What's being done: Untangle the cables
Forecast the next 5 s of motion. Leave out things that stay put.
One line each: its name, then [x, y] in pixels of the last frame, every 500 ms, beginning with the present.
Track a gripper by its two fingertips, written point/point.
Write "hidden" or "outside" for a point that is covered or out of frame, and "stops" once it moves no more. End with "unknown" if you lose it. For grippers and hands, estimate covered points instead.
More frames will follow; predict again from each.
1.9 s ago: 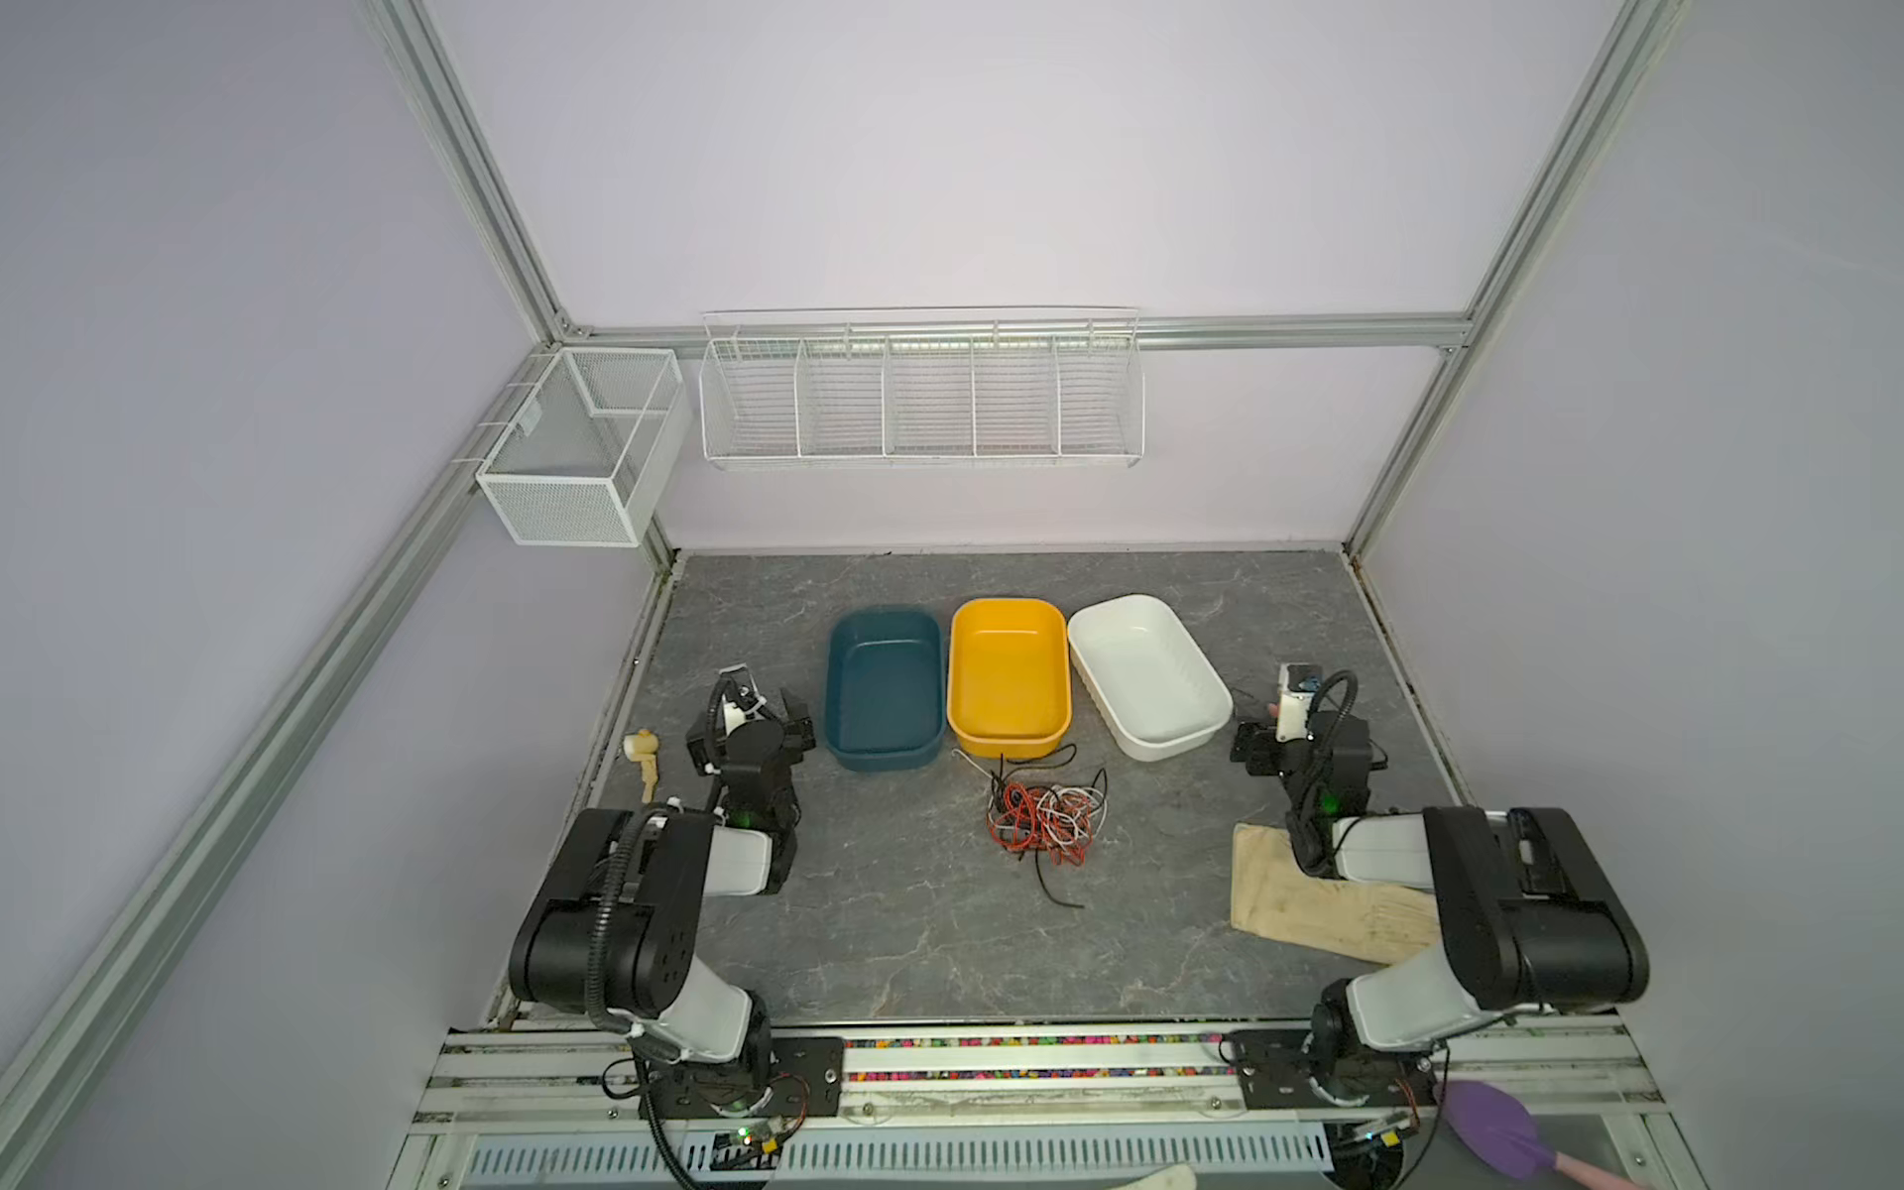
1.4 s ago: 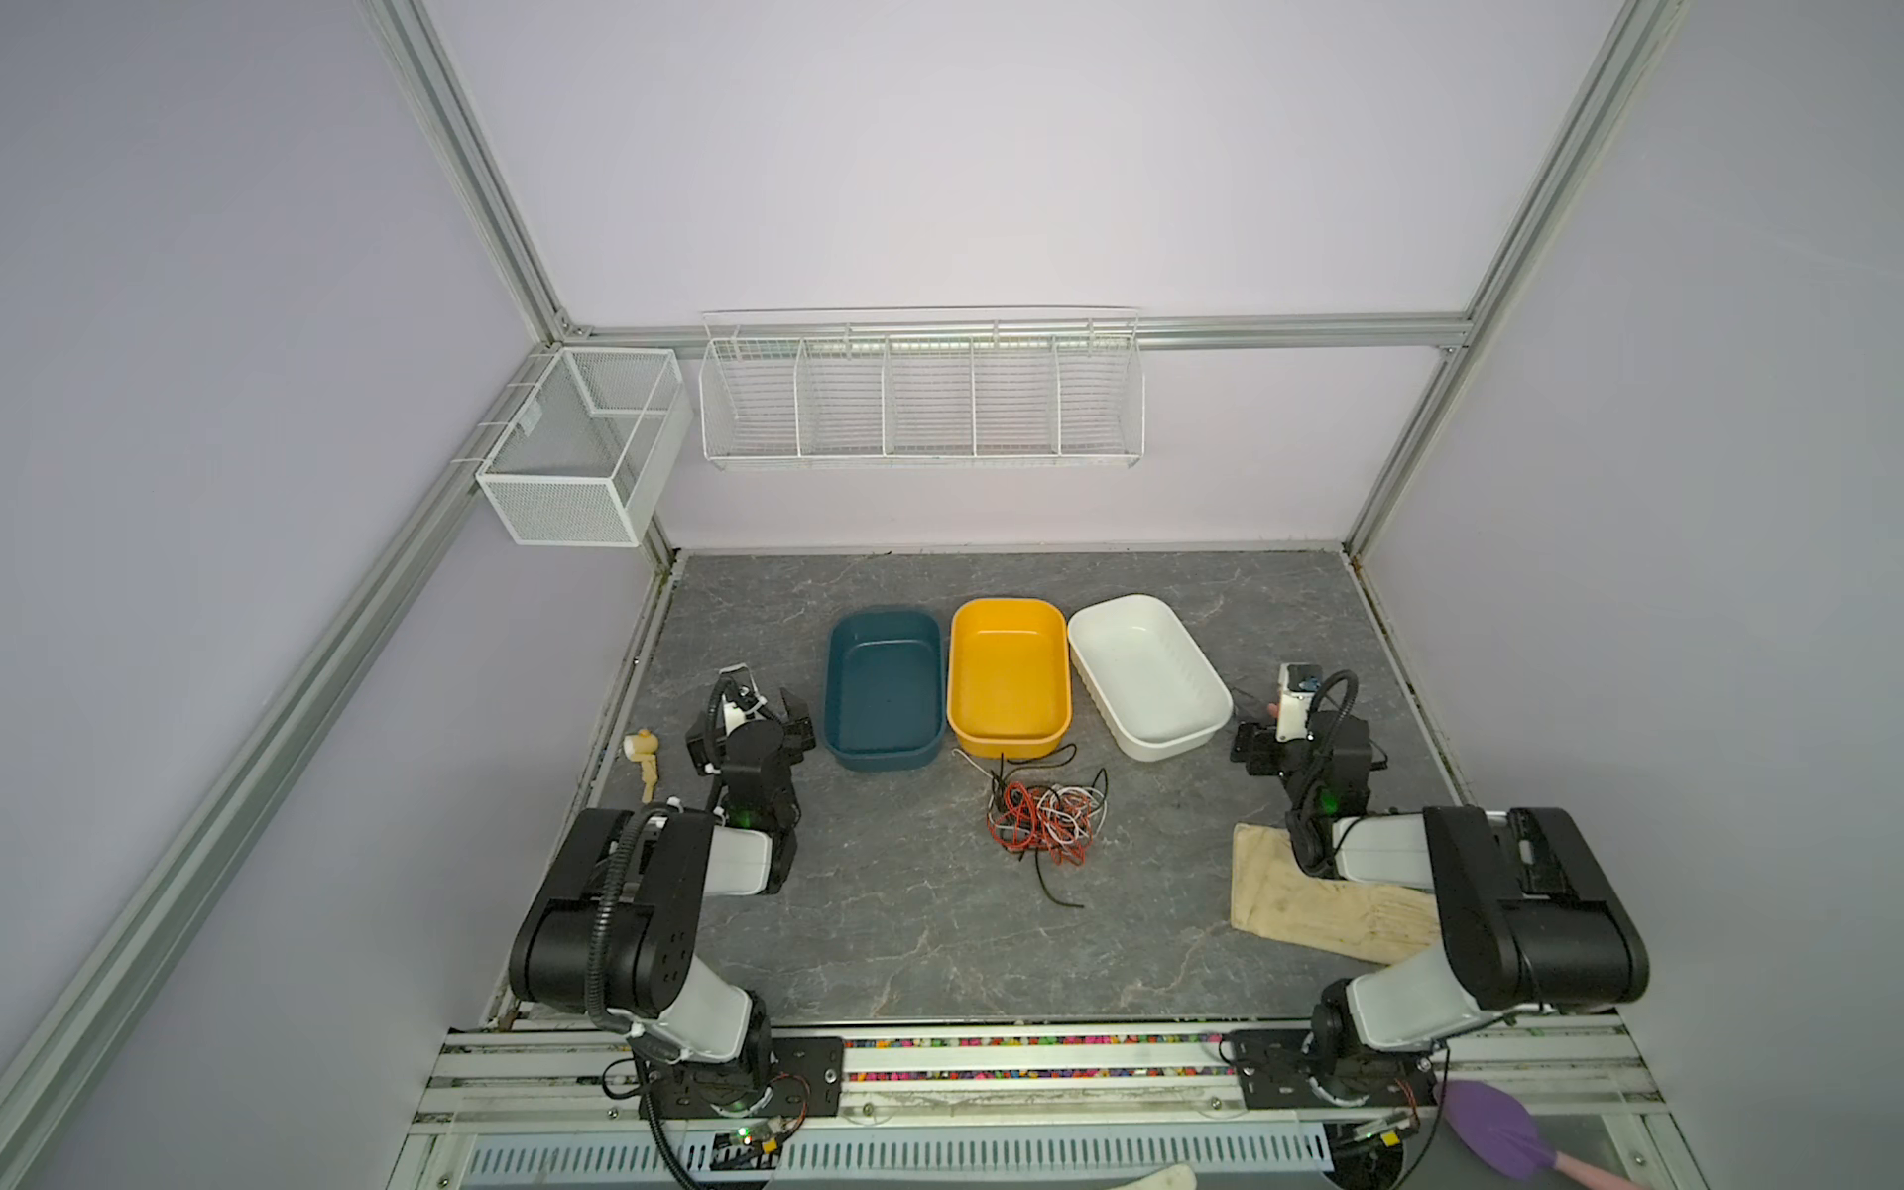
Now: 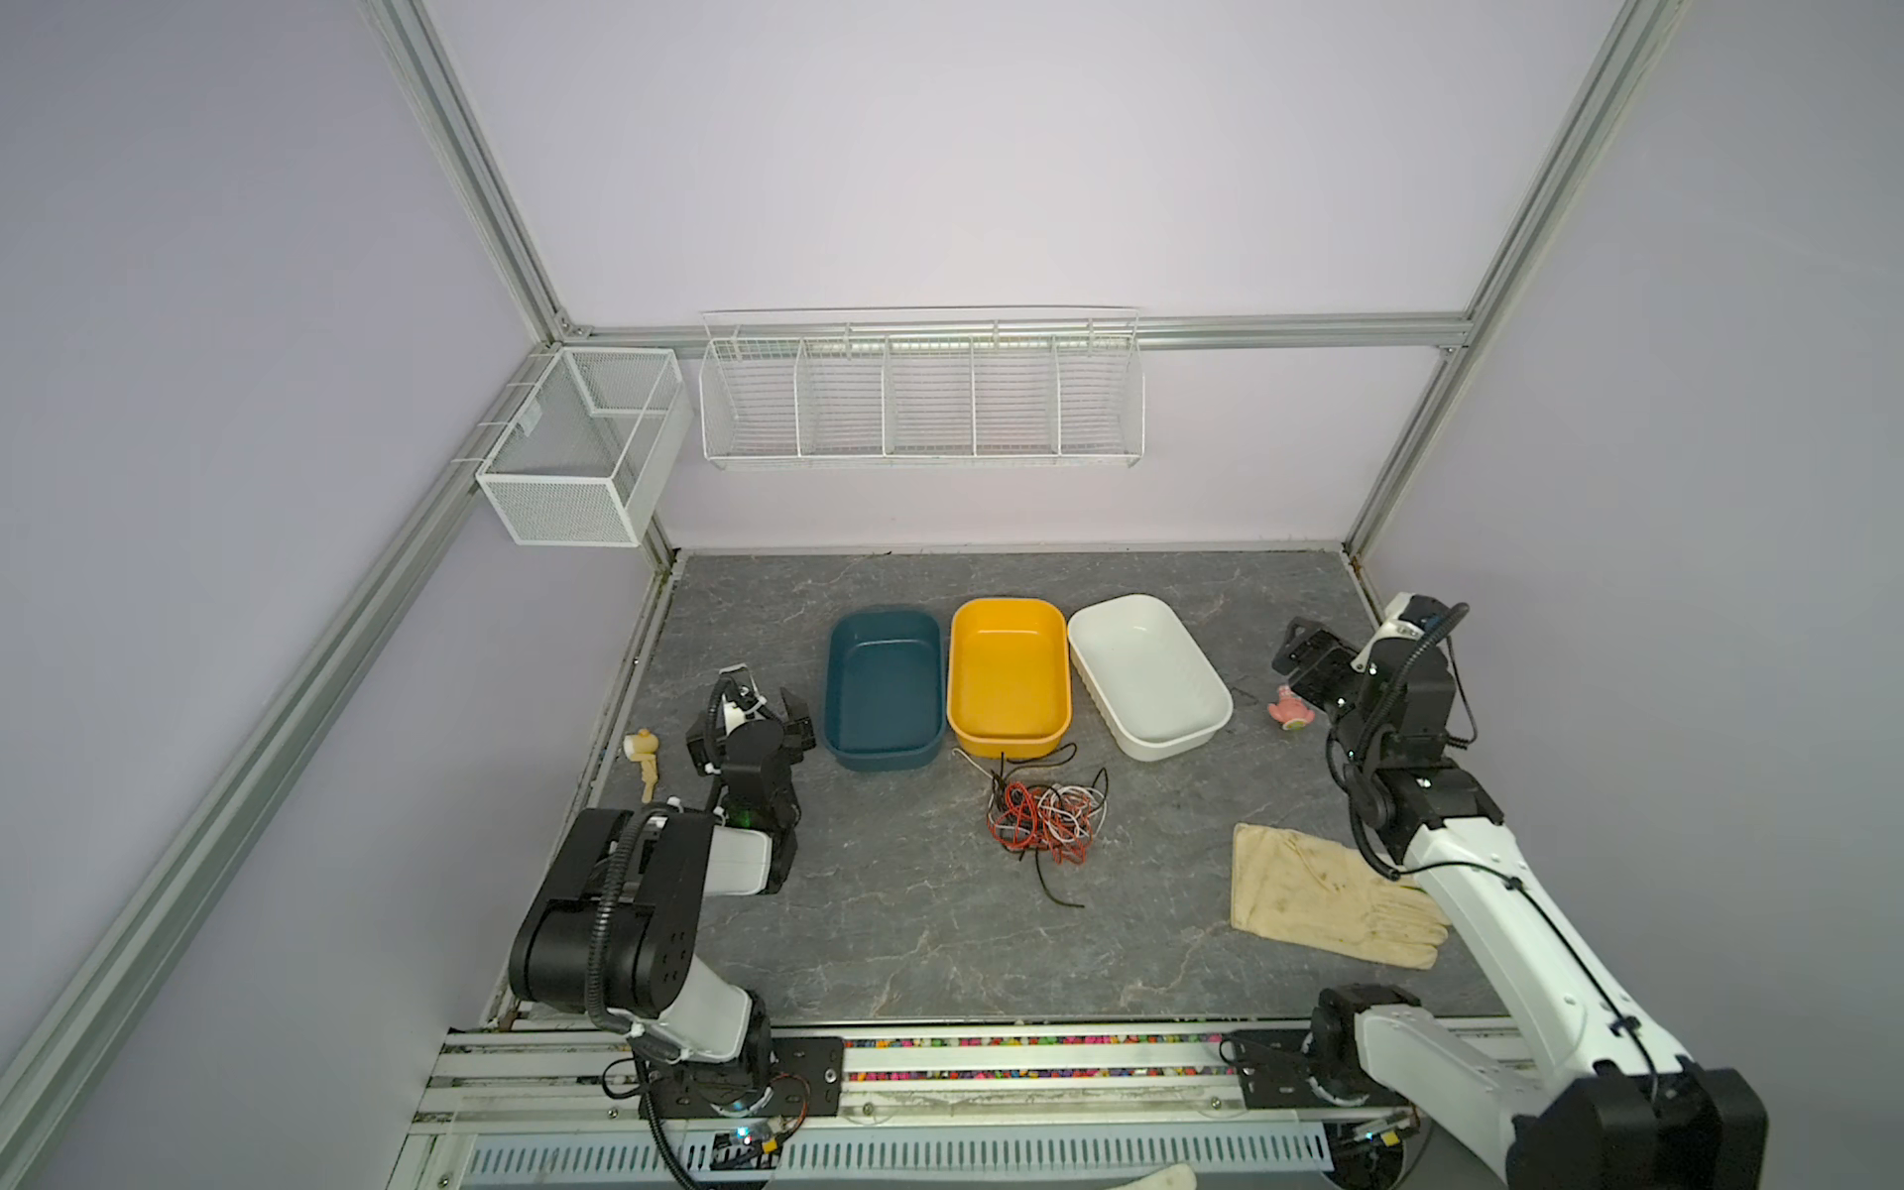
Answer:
red cable: [1041, 824] [1041, 824] [1041, 824] [1041, 824] [1039, 824] [1036, 824] [1028, 826] [1018, 829] [1009, 830] stops
red cable: [1044, 833] [1044, 833] [1044, 833] [1044, 833] [1042, 833] [1039, 833] [1031, 838] [1021, 842] [1013, 846] stops
black cable: [1038, 812] [1038, 812] [1038, 812] [1038, 812] [1038, 812] [1038, 812] [1031, 817] [1016, 823] [1003, 826] stops
white cable: [1065, 815] [1065, 815] [1065, 815] [1065, 815] [1063, 815] [1060, 815] [1052, 820] [1037, 826] [1024, 831] stops
left gripper: [708, 699]/[788, 690] [717, 685]/[788, 686] [774, 630]/[803, 665] [852, 702]/[863, 741] [895, 775]/[901, 809] [918, 807]/[917, 840] [934, 815]/[931, 847] [961, 830]/[960, 860] [982, 844]/[982, 870] stops
right gripper: [1276, 663]/[1297, 622] [1199, 711]/[1194, 667] [1125, 800]/[1111, 761] [1093, 847]/[1078, 810] [1082, 854]/[1067, 821] [1073, 854]/[1060, 823] [1062, 863]/[1050, 836] [1042, 866]/[1028, 839] [1029, 860]/[1016, 833] [1026, 845]/[1014, 821] [1020, 833]/[1011, 821]

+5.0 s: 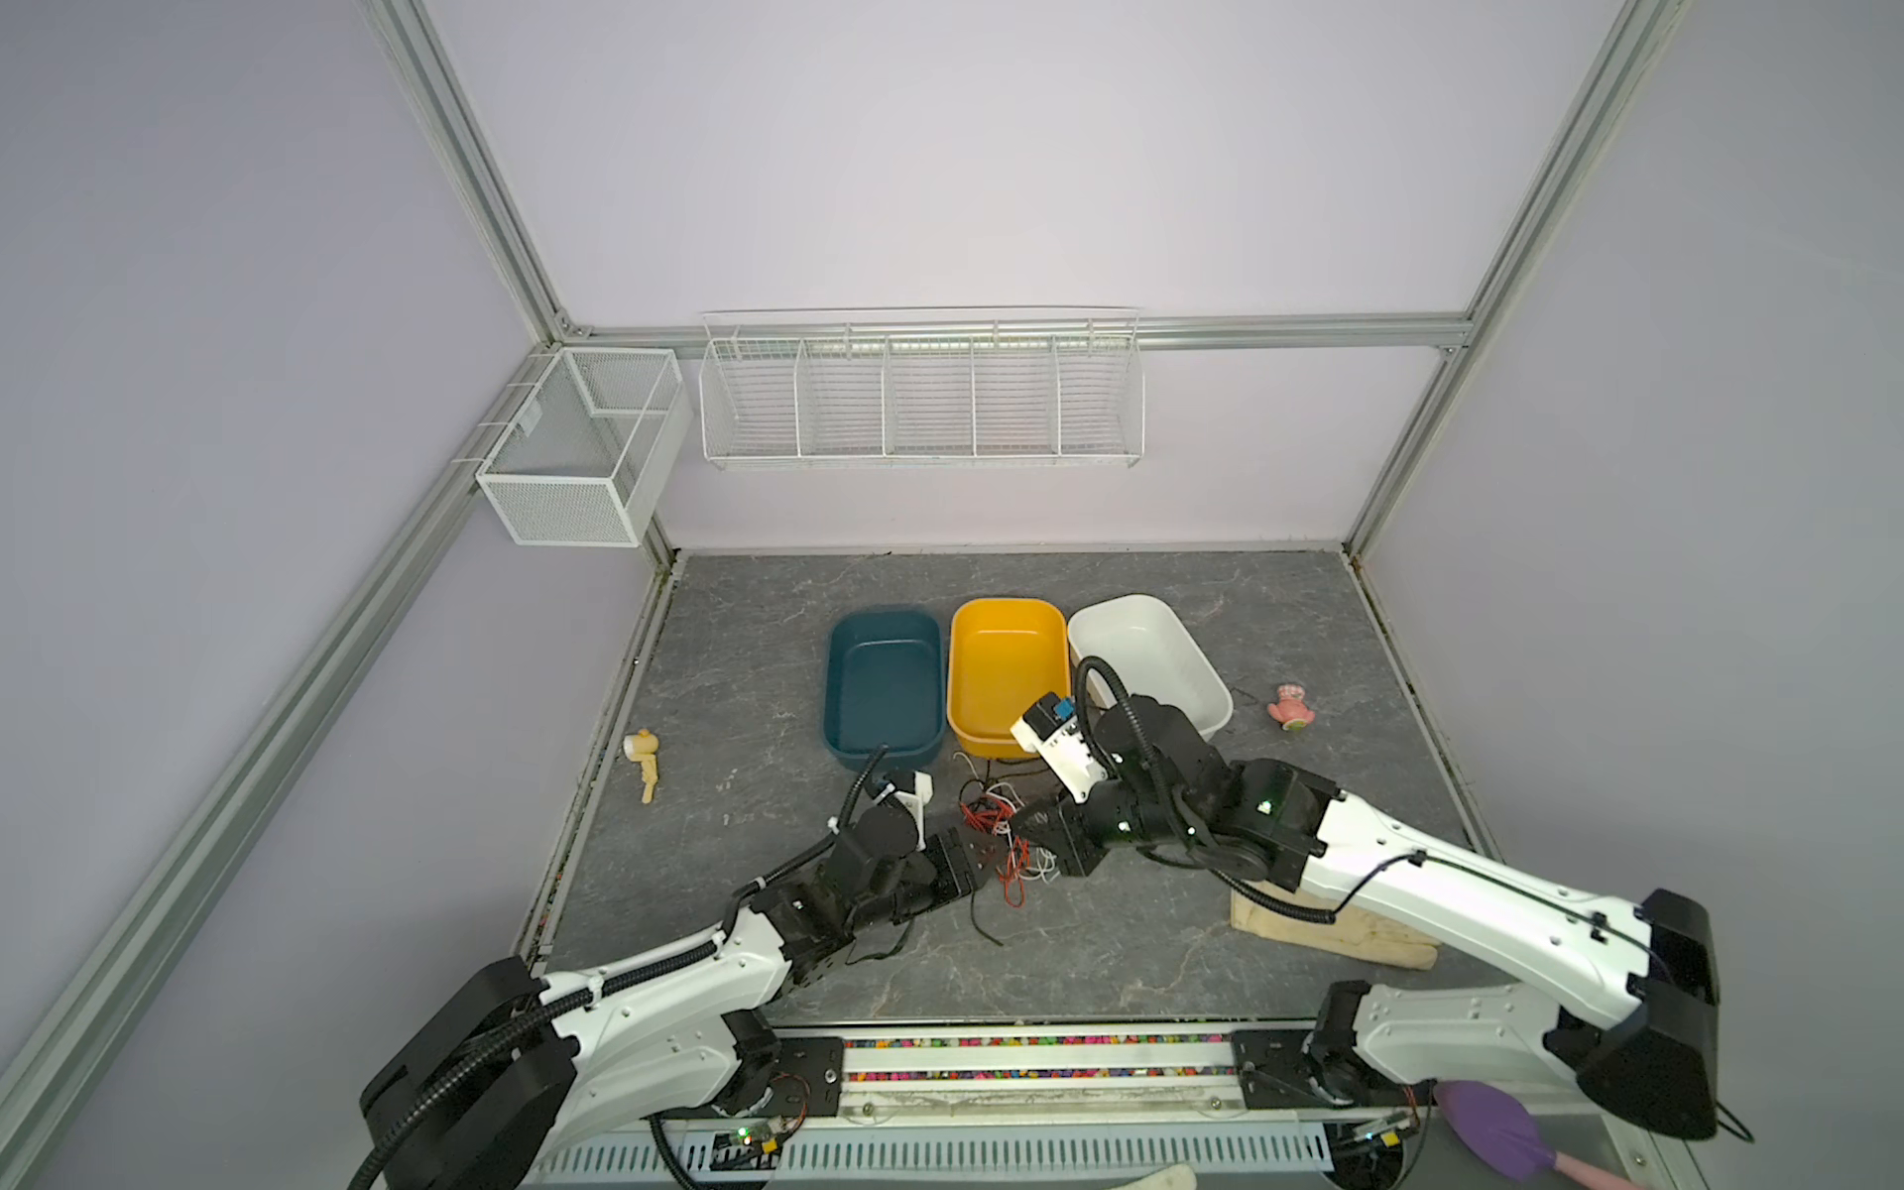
red cable: [1006, 839] [1006, 848] [1003, 848] [985, 848] [974, 850] [973, 851] [975, 846] [982, 829] [997, 812] [1020, 797] [1040, 788]
white cable: [1023, 842] [1020, 845] [1027, 847] [1025, 868] [1023, 879] [1028, 883] [1029, 881] [1023, 869] [1035, 866] [1057, 870] [1069, 868]
left gripper: [988, 854]/[988, 875] [976, 860]/[976, 881] [967, 862]/[969, 881] [953, 865]/[956, 883] [949, 866]/[952, 884] [949, 866]/[952, 884] [949, 866]/[952, 884] [959, 872]/[962, 890] [967, 875]/[969, 894] [972, 871]/[972, 895] [983, 854]/[978, 888]
right gripper: [1020, 833]/[1011, 821] [1020, 836]/[1014, 824] [1042, 849]/[1038, 837] [1055, 865]/[1049, 851] [1016, 873]/[1007, 854] [1008, 863]/[997, 840] [1004, 845]/[994, 824] [1008, 804]/[1004, 789] [1024, 766]/[1021, 756] [1048, 740]/[1045, 731] [1077, 730]/[1074, 721]

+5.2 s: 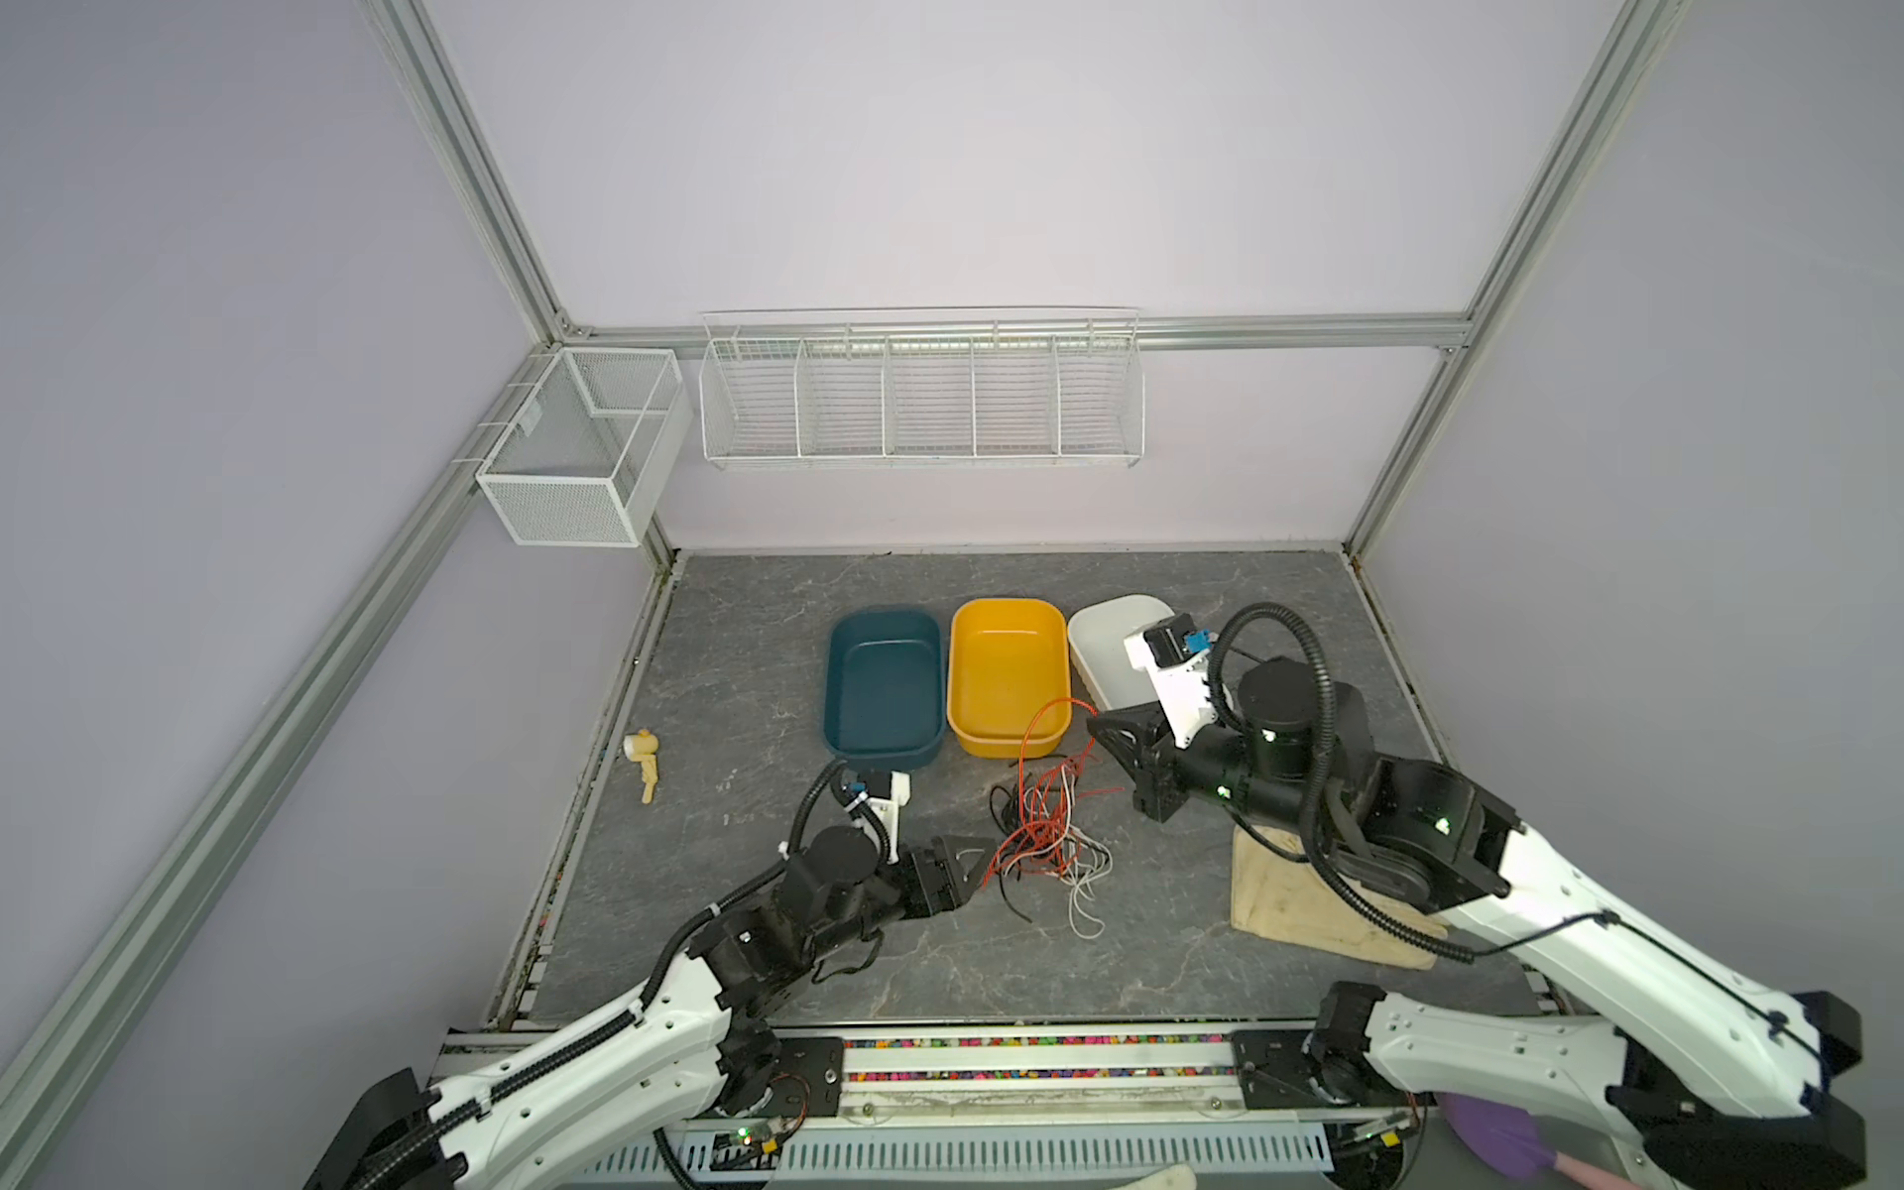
red cable: [1029, 824] [1034, 826] [1031, 831] [1025, 834] [1003, 834] [951, 806] [898, 754] [921, 695] [982, 633] [998, 628] [1006, 631]
red cable: [1047, 785] [1054, 782] [1050, 791] [1051, 803] [1052, 826] [1049, 848] [1058, 871] stops
red cable: [1038, 842] [1044, 843] [1043, 846] [1041, 851] [1039, 862] [1042, 873] [1055, 885] stops
left gripper: [991, 845]/[982, 884] [996, 857]/[987, 884] [1003, 866]/[1000, 885] [992, 870]/[989, 884] [971, 857]/[968, 866] [914, 816]/[911, 825] [860, 748]/[857, 757] [891, 667]/[889, 677] [958, 593]/[958, 605] [988, 583]/[988, 596] [1011, 583]/[1011, 598]
right gripper: [1089, 729]/[1086, 720] [1093, 727]/[1090, 718] [1082, 737]/[1079, 728] [1084, 746]/[1081, 737] [1102, 767]/[1099, 758] [1123, 800]/[1120, 786] [1129, 834]/[1126, 813] [1122, 838]/[1119, 818] [1114, 826]/[1111, 813] stops

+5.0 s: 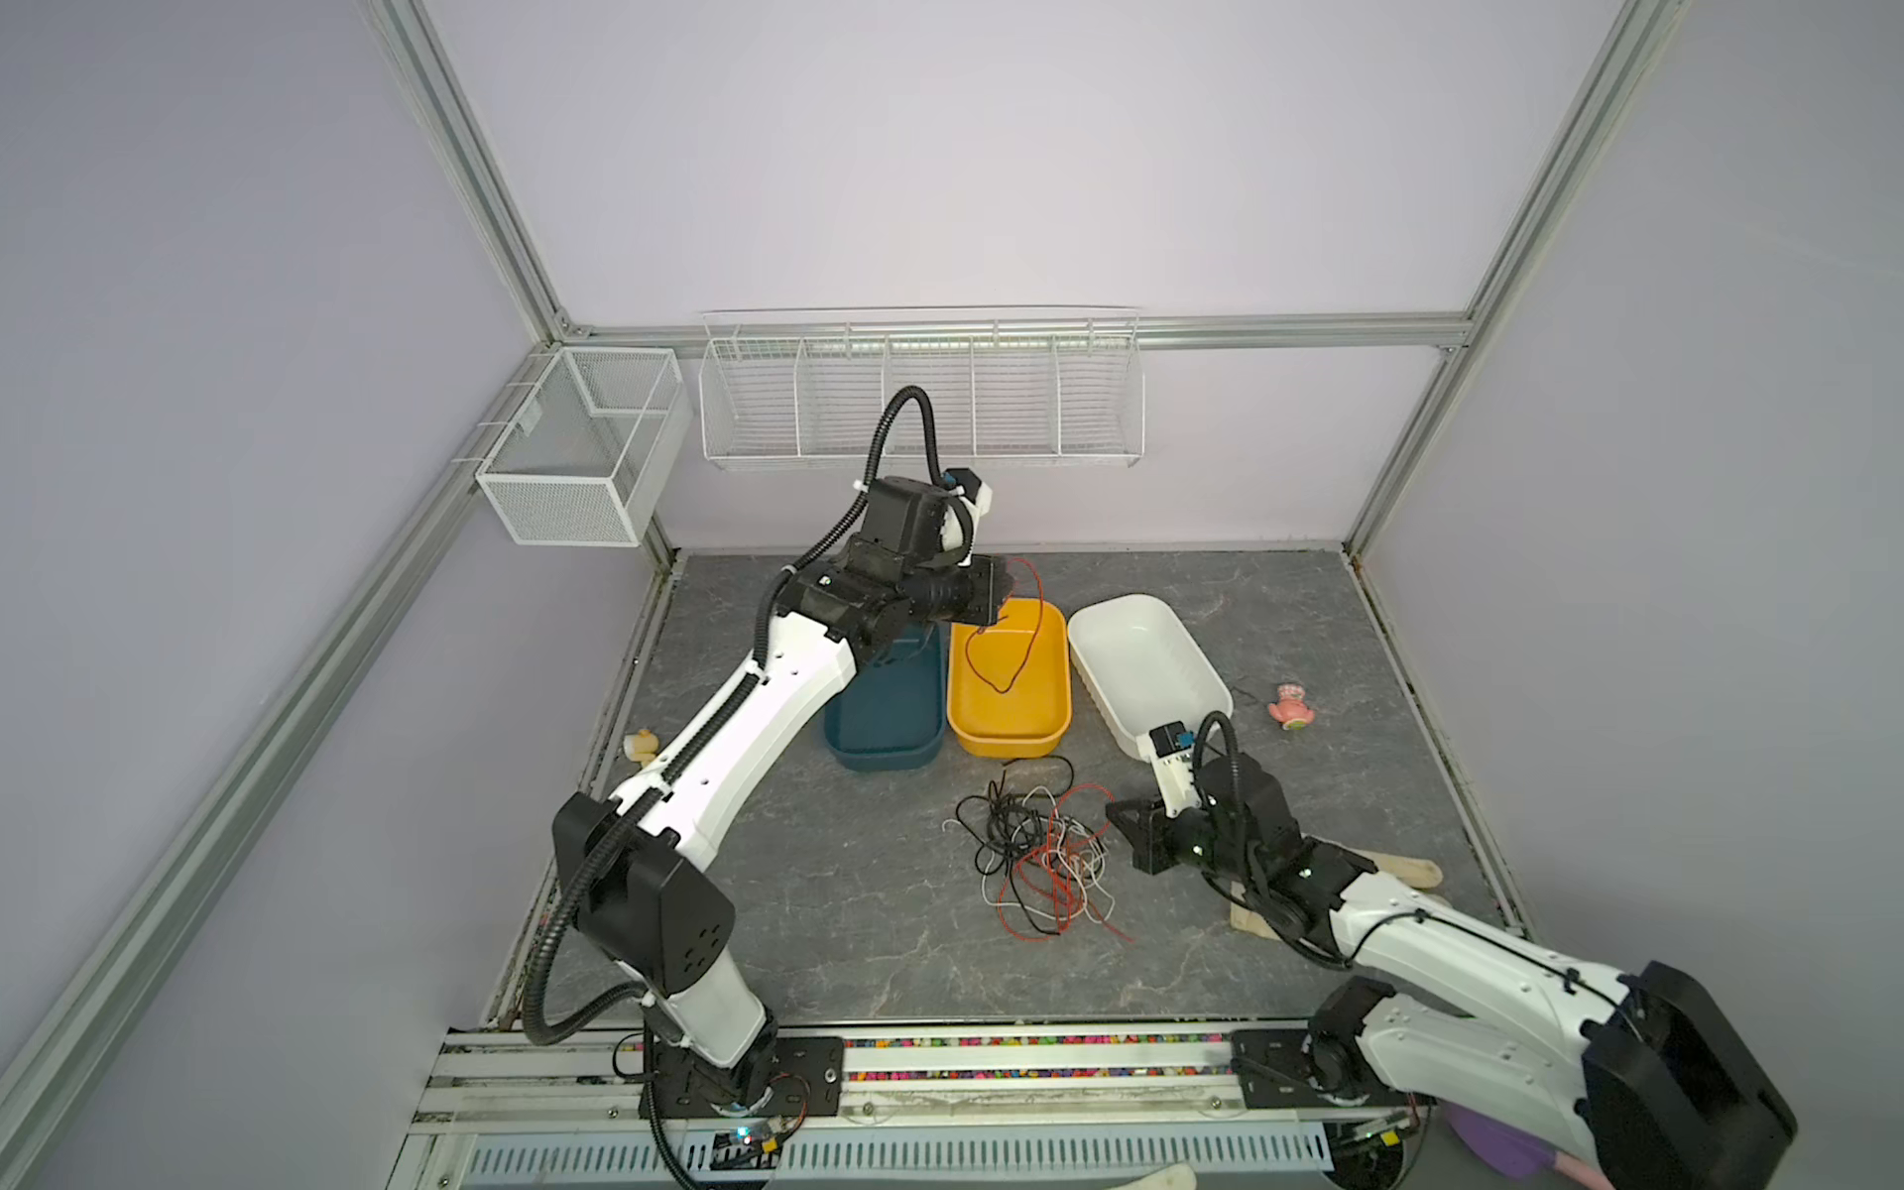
red cable: [1006, 631] [1009, 678] [1009, 696] stops
red cable: [1062, 869] [1062, 869] [1062, 869] [1062, 869] [1062, 869] [1062, 869] [1063, 864] [1066, 855] [1081, 834] [1101, 812] [1122, 779]
red cable: [1056, 890] [1056, 890] [1056, 890] [1056, 890] [1056, 890] [1056, 890] [1055, 887] [1053, 883] [1058, 879] [1080, 863] [1090, 871]
black cable: [1014, 830] [1014, 830] [1014, 830] [1014, 830] [1014, 830] [1017, 830] [1024, 830] [1030, 830] [1039, 827] [1047, 821] [1053, 813]
left gripper: [1011, 583]/[1011, 598] [1014, 622]/[1014, 637] [1017, 654]/[1014, 669] [1017, 653]/[1013, 677] [1012, 641]/[1007, 675] [1000, 718]/[997, 754] [1015, 800]/[1011, 835] [1039, 818]/[1033, 850] [1051, 815]/[1045, 842] stops
right gripper: [1107, 815]/[1104, 806] [1107, 815]/[1104, 806] [1107, 815]/[1104, 806] [1107, 815]/[1104, 806] [1107, 815]/[1104, 806] [1110, 817]/[1107, 808] [1116, 816]/[1113, 807] [1122, 812]/[1119, 803] [1135, 802]/[1132, 793] [1160, 782]/[1157, 773] [1184, 748]/[1181, 739]

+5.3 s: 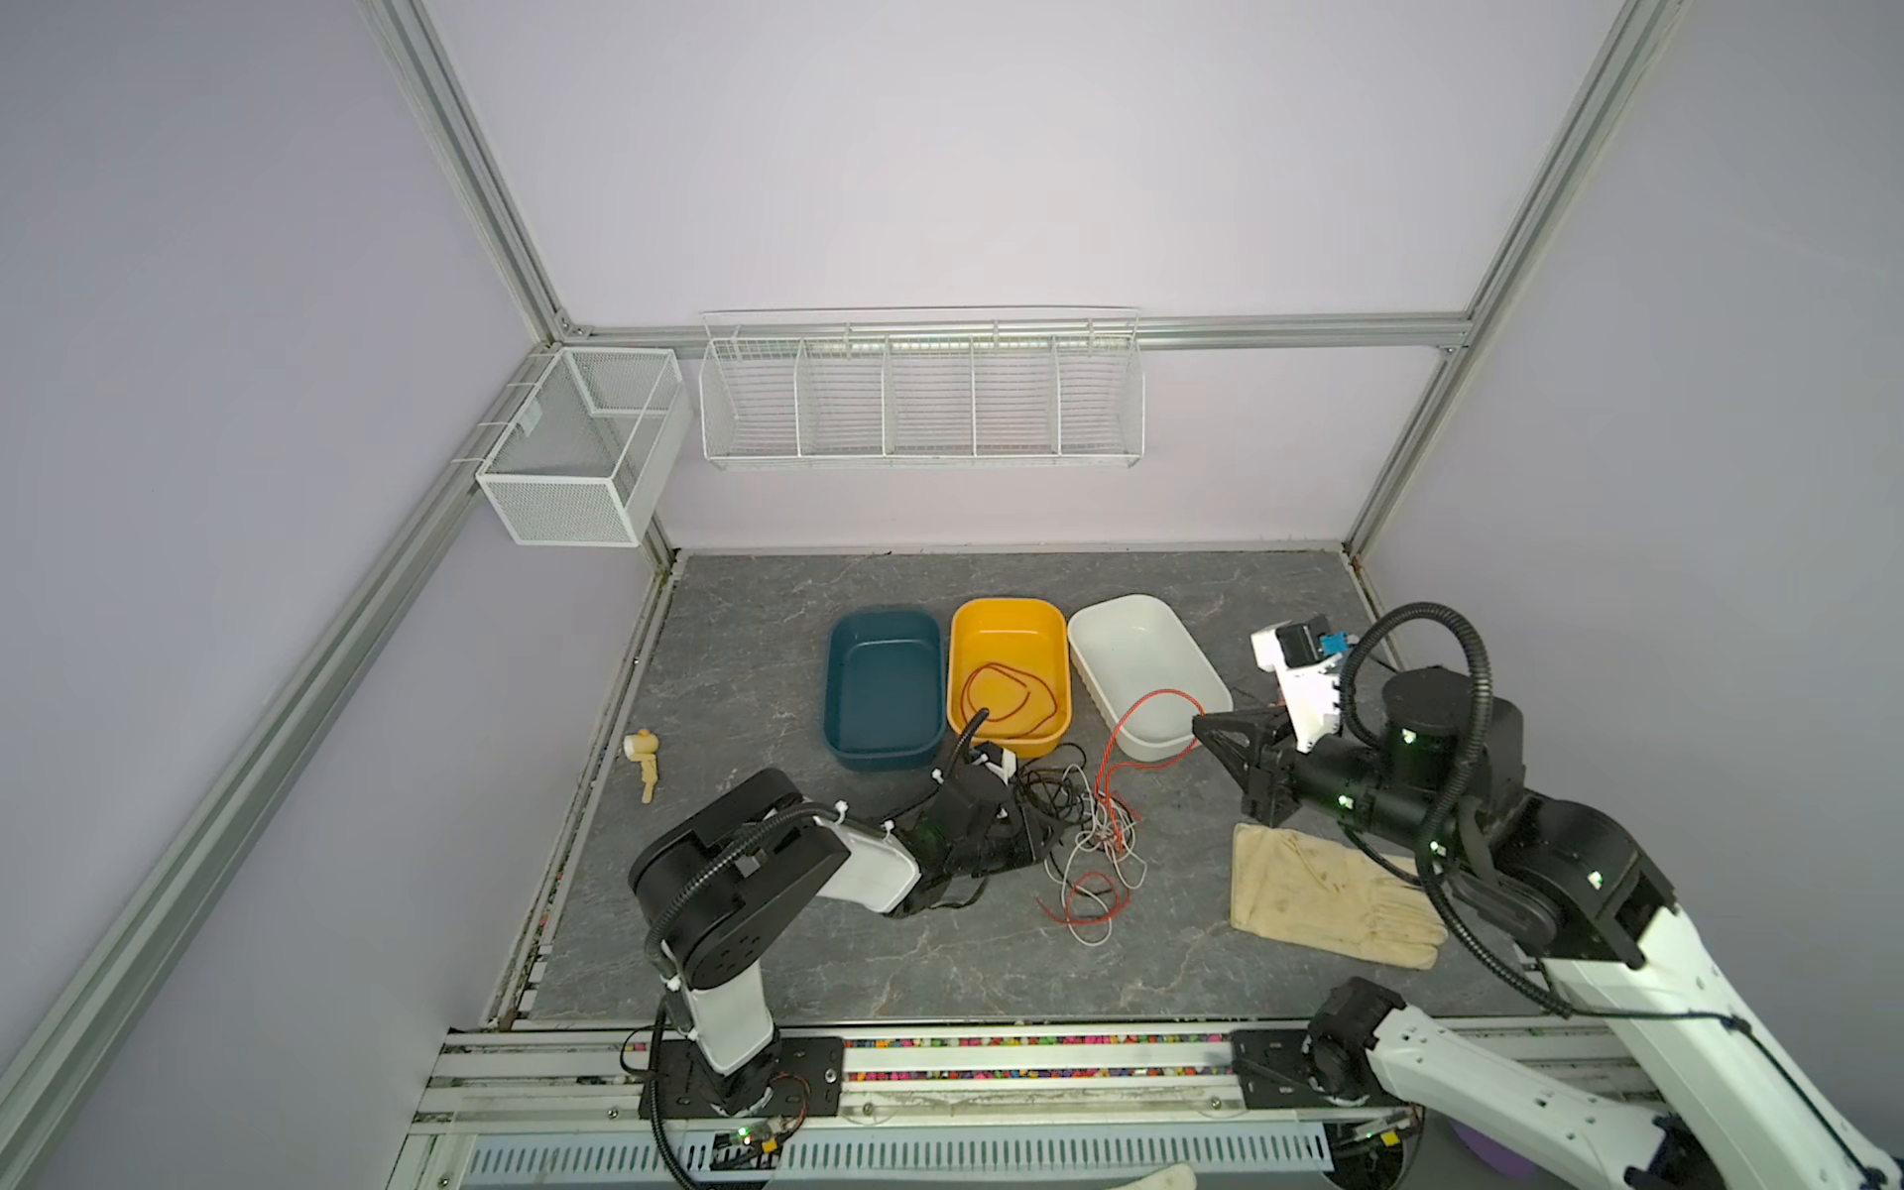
red cable: [1133, 762] [1148, 708] [1132, 686] [1119, 690] [1116, 693] [1118, 699] [1121, 707] [1124, 714] [1122, 714] [1089, 697] [1047, 676]
red cable: [1095, 875] [1086, 881] [1086, 872] [1083, 872] [1083, 872] [1081, 874] [1080, 875] [1077, 877] [1062, 892] [1024, 896] [981, 897]
left gripper: [1050, 824]/[1047, 845] [1038, 833]/[1035, 854] [1021, 841]/[1021, 865] [993, 847]/[982, 888] [1027, 876]/[990, 931] [1055, 858]/[1018, 912] [1073, 845]/[1038, 899] [1071, 845]/[1035, 898] [1056, 840]/[1025, 894] [1020, 846]/[997, 894] [979, 855]/[963, 897]
right gripper: [1196, 729]/[1193, 720] [1214, 666]/[1214, 657] [1186, 647]/[1186, 635] [1173, 651]/[1173, 639] [1167, 654]/[1164, 642] [1172, 662]/[1171, 651] [1178, 672]/[1178, 660] [1186, 681]/[1186, 669] [1187, 681]/[1187, 669] [1150, 658]/[1150, 645] [1103, 629]/[1103, 615]

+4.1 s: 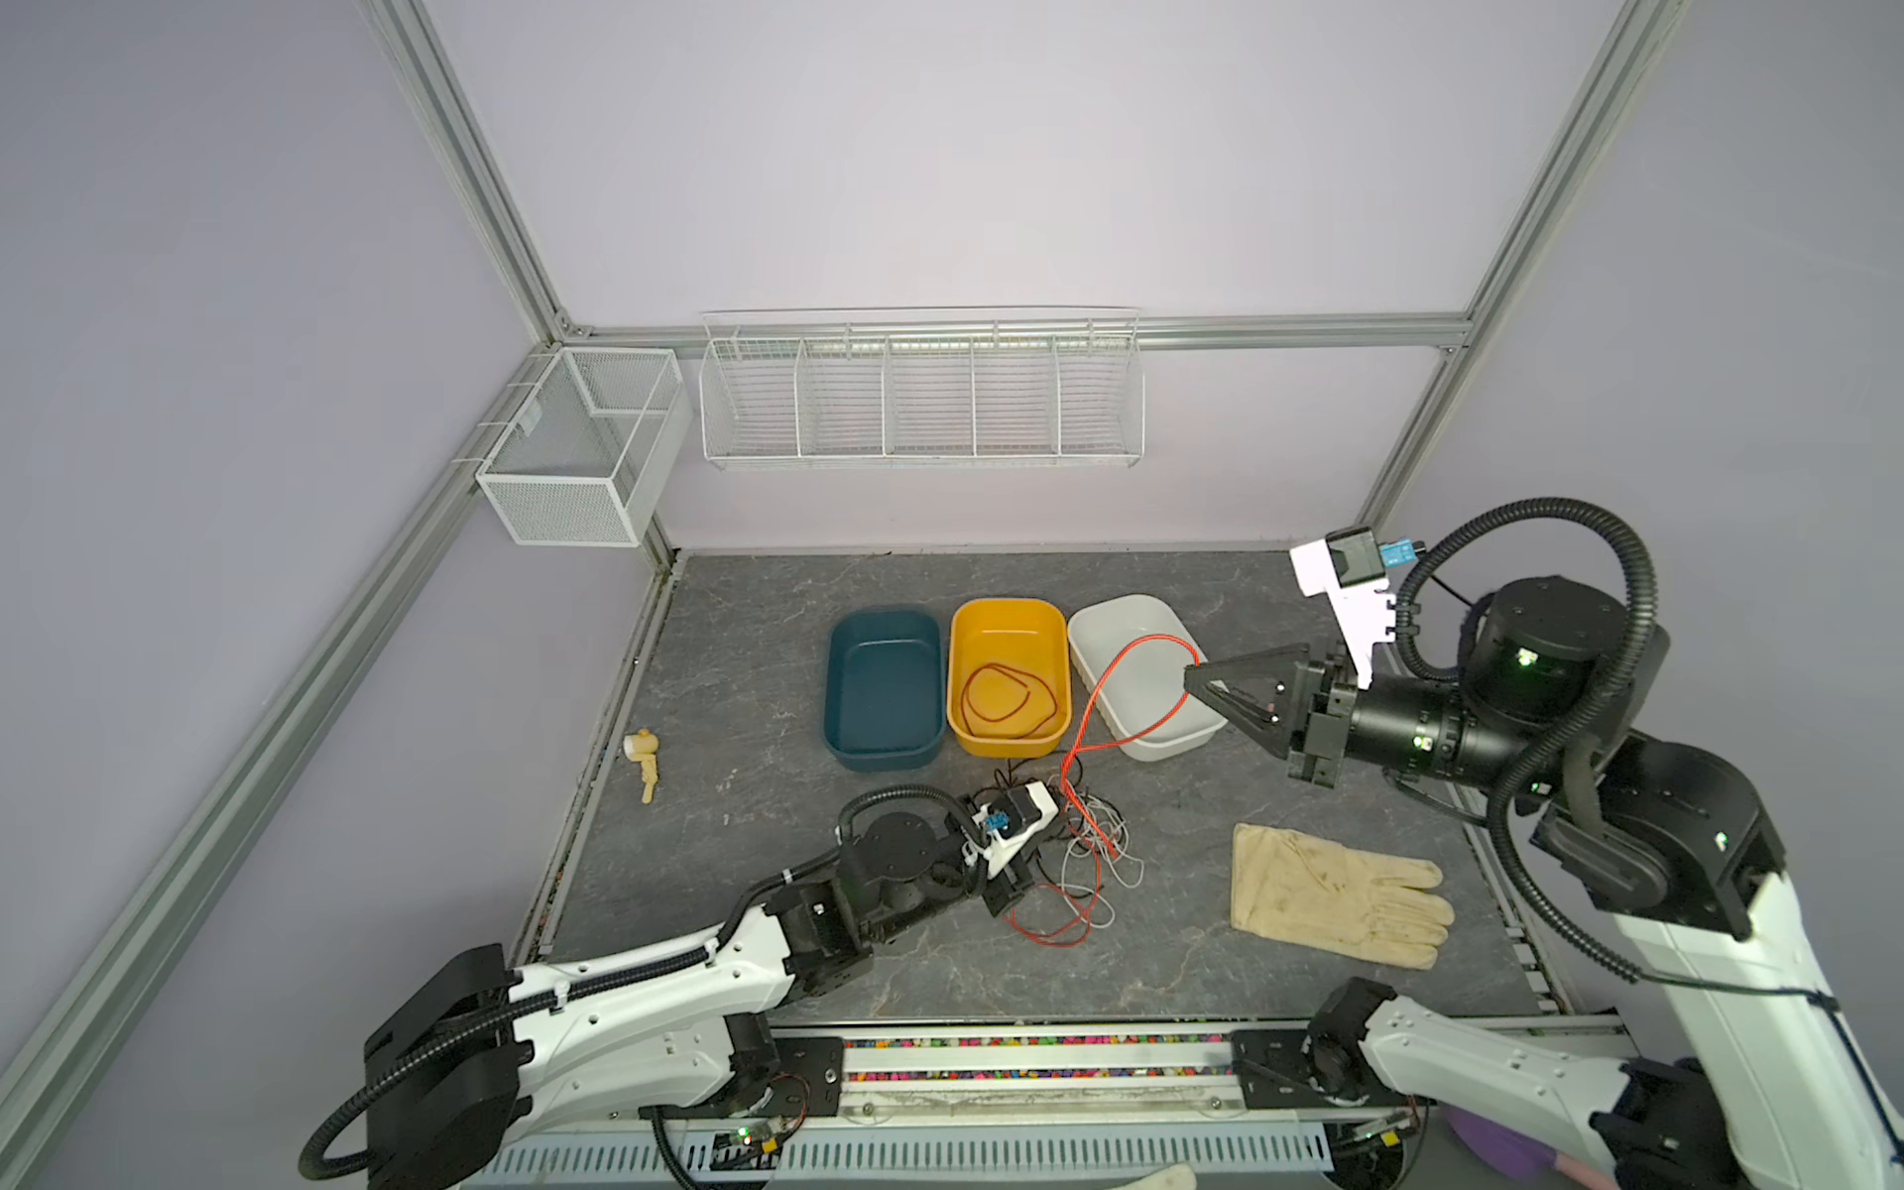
red cable: [1122, 714] [1080, 693] [1039, 672] [1009, 665] [1006, 677] stops
red cable: [1059, 895] [1016, 897] [972, 898] [946, 874] [941, 894] stops
left gripper: [1053, 839]/[1023, 892] [1012, 848]/[990, 895] [971, 857]/[956, 897] [941, 855]/[932, 896] [957, 854]/[945, 890] [962, 854]/[950, 890] [964, 854]/[953, 890] [966, 854]/[954, 892] [965, 852]/[954, 890] stops
right gripper: [1187, 681]/[1187, 669] [1140, 652]/[1140, 639] [1093, 623]/[1093, 609] [1045, 604]/[1045, 589] [1013, 621]/[1013, 606] [1010, 649]/[1009, 631] [1015, 670]/[1012, 645] [1025, 680]/[1022, 651] [1026, 724]/[1022, 693] [1007, 834]/[998, 807] [989, 878]/[974, 854]

